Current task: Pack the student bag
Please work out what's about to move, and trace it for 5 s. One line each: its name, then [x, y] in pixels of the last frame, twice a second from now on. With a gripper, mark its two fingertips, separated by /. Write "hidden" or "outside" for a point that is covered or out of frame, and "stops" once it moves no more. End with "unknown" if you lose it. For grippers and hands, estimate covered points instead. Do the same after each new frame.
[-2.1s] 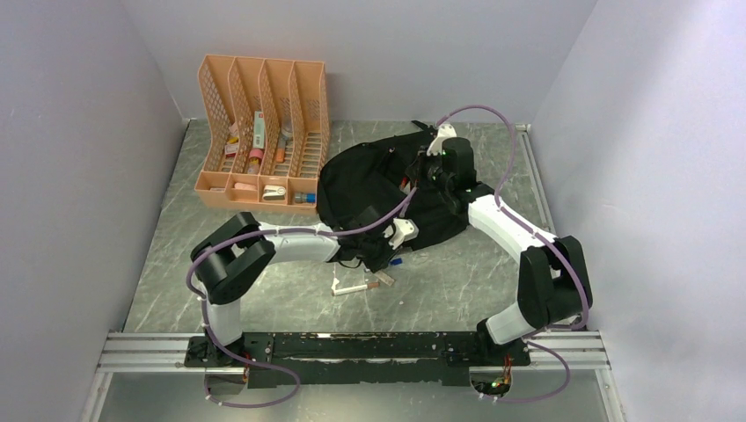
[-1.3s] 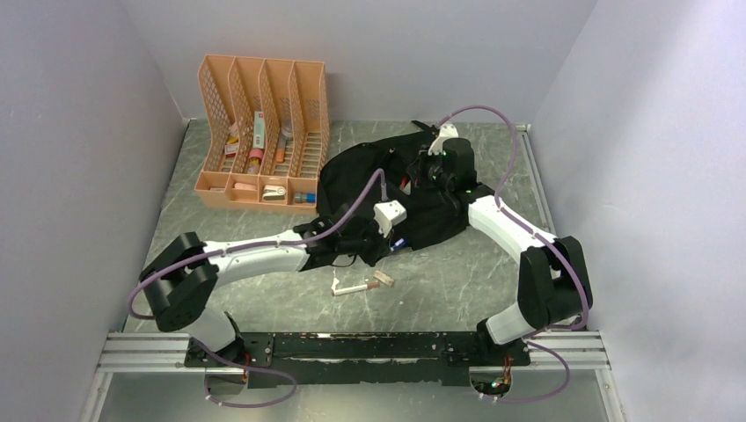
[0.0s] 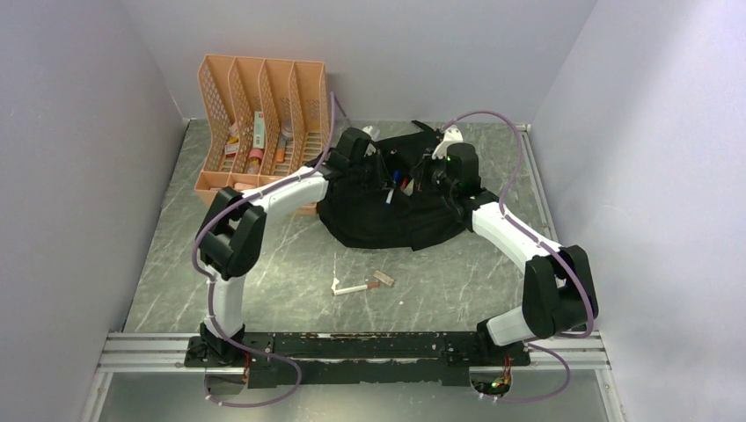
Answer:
blue-capped pen: [392, 188] [404, 176] hidden hidden hidden hidden hidden hidden hidden hidden hidden
robot's left gripper: [393, 186]/[394, 186] [407, 170]/[408, 170] [405, 172]/[413, 170] [402, 174]/[410, 173] [377, 187]/[383, 189] [338, 225]/[344, 227] [343, 248]/[349, 254] [356, 278]/[359, 288] [354, 284]/[357, 295] [363, 290]/[363, 291] [371, 265]/[371, 266]

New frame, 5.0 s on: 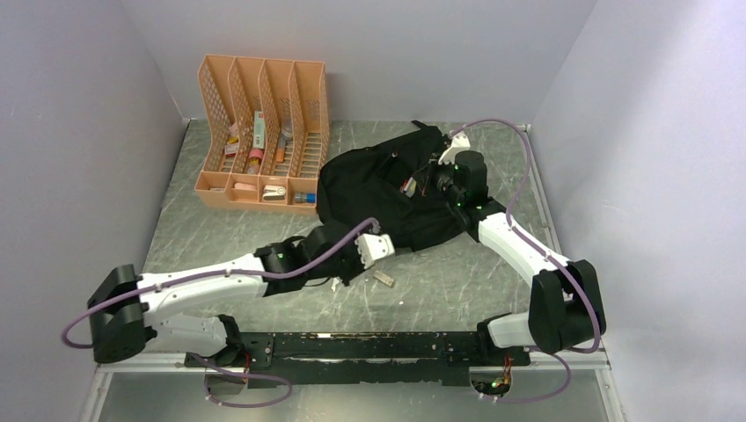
white marker with brown cap: [353, 273] [371, 248] [388, 222] [395, 206] [400, 192] [410, 186] hidden hidden hidden hidden hidden
robot's left gripper: [372, 262]/[372, 263] [386, 223]/[386, 223] [391, 216]/[392, 216] [395, 193]/[395, 193] [403, 187]/[403, 187] [413, 178]/[414, 178] [422, 175]/[423, 175] [418, 178]/[423, 176] [410, 170]/[415, 169] [385, 198]/[389, 200] [371, 205]/[374, 208]

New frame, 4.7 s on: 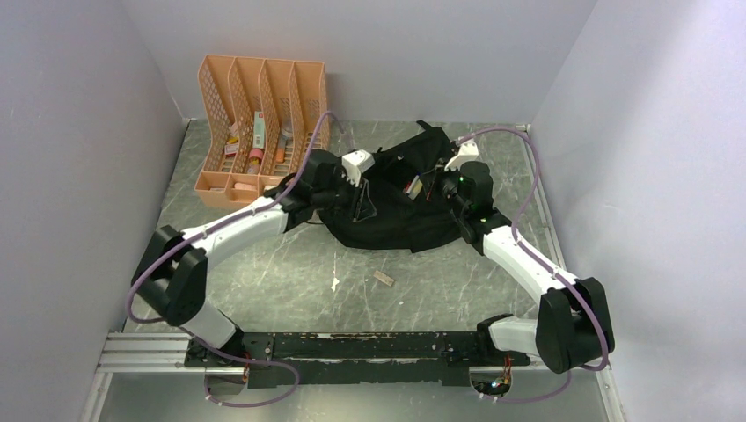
small beige eraser: [384, 279] [384, 279] [384, 279] [384, 279] [384, 279] [384, 279] [384, 276] [384, 272] [384, 265] [387, 213] [395, 202]
robot's left gripper: [372, 209]/[375, 211] [367, 209]/[370, 212] [368, 210]/[371, 213] [379, 241]/[379, 247] [385, 273]/[379, 284] [392, 271]/[384, 287] [389, 274]/[383, 288] [387, 280]/[384, 286] [389, 269]/[388, 269] [382, 216]/[383, 216] [395, 204]/[396, 204]

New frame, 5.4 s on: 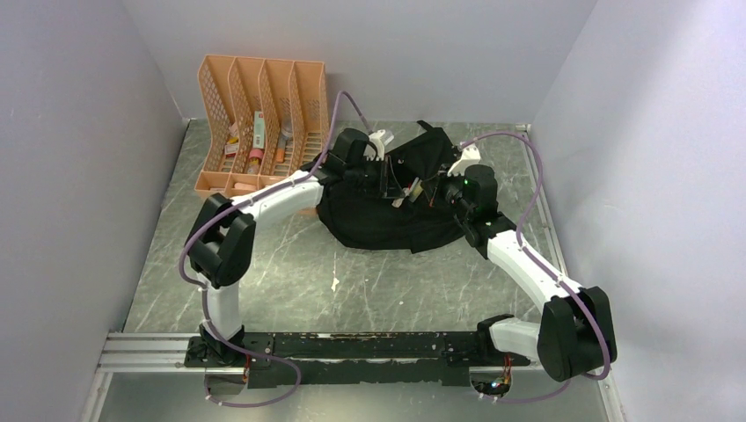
robot's left gripper: [403, 196]/[403, 196] [414, 186]/[414, 186] [418, 181]/[427, 180] [411, 180]/[423, 180] [382, 183]/[394, 184] [373, 175]/[391, 176] [382, 174]/[389, 175] [393, 171]/[393, 171] stops
robot's right gripper: [423, 183]/[423, 183] [421, 183]/[421, 183] [421, 183]/[421, 183] [421, 182]/[421, 182] [421, 183]/[421, 183] [412, 184]/[412, 184] [404, 188]/[404, 188] [404, 189]/[404, 189] [404, 191]/[404, 191] [401, 192]/[404, 192] [408, 176]/[416, 175]

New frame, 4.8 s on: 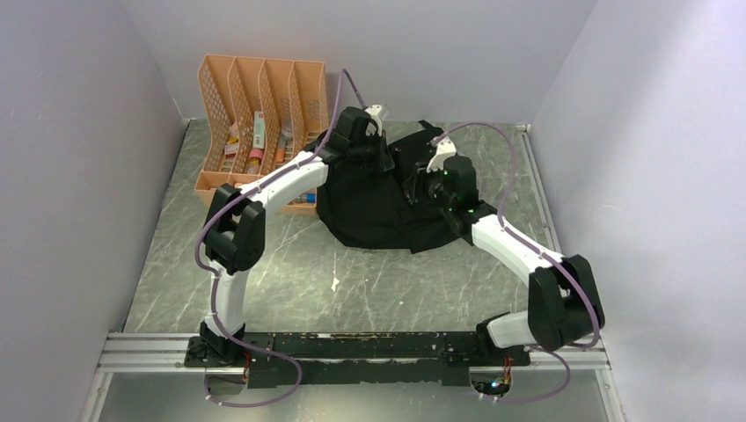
robot's left gripper: [394, 166]/[394, 166] [396, 168]/[396, 168] [396, 169]/[396, 169] [397, 170]/[397, 170] [399, 172]/[399, 172] [399, 174]/[399, 174] [398, 175]/[398, 175] [385, 173]/[390, 173] [377, 146]/[387, 142] [387, 156]/[399, 150] [392, 158]/[399, 155]
robot's right gripper: [404, 183]/[412, 182] [405, 158]/[418, 160] [401, 137]/[412, 143] [397, 134]/[405, 137] [395, 140]/[403, 142] [398, 142]/[398, 142] [398, 136]/[398, 136] [397, 143]/[397, 143] [396, 152]/[396, 152] stops

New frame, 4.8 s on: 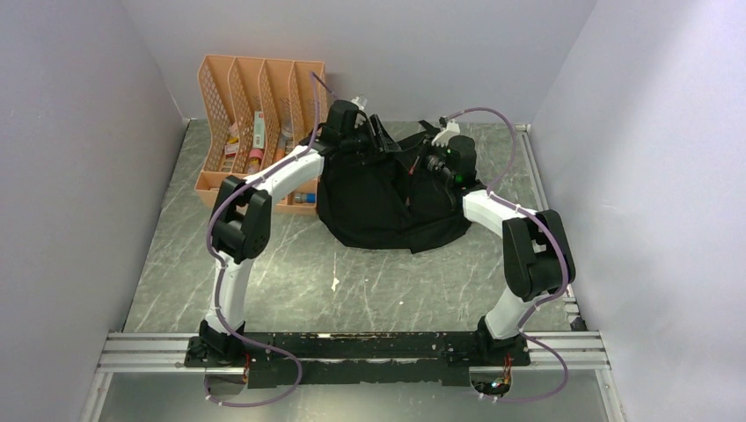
black backpack: [396, 190] [396, 190] [396, 190] [396, 190] [396, 190] [396, 190] [396, 190] [396, 190] [398, 189] [411, 185] [427, 180]
robot's left gripper: [390, 158]/[402, 152] [395, 159]/[395, 159] [392, 149]/[392, 149] [390, 147]/[390, 147] [386, 149]/[386, 149] [382, 140]/[388, 137] [332, 114]/[352, 114] [250, 150]/[273, 145] [242, 154]/[265, 148] stops
robot's right gripper: [397, 154]/[397, 154] [397, 159]/[397, 159] [395, 170]/[395, 170] [403, 192]/[403, 192] [415, 215]/[415, 215] [418, 210]/[426, 212] [401, 192]/[418, 190] [327, 216]/[346, 206] [325, 222]/[339, 215] [343, 216]/[343, 216] [418, 177]/[418, 177]

